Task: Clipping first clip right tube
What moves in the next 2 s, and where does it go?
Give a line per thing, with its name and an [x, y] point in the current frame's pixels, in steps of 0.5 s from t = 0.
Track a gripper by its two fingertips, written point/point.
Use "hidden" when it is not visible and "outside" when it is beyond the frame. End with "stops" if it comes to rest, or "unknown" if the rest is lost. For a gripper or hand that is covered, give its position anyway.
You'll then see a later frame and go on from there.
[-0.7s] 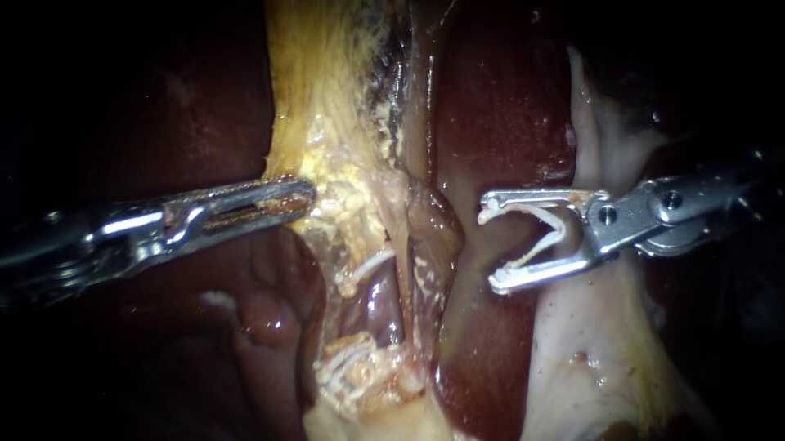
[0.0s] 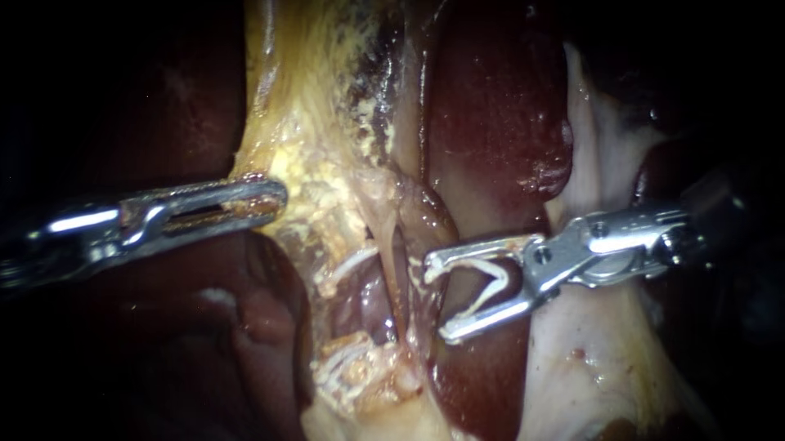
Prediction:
white surgical clip: [473, 288] [430, 300] [404, 306] [406, 343] [392, 365]
left gripper: [285, 190]/[281, 208] [281, 203]/[276, 223] stops
right gripper: [428, 261]/[444, 334] [389, 277]/[406, 344] [362, 285]/[383, 349] [365, 332]/[394, 390] [353, 360]/[378, 407]

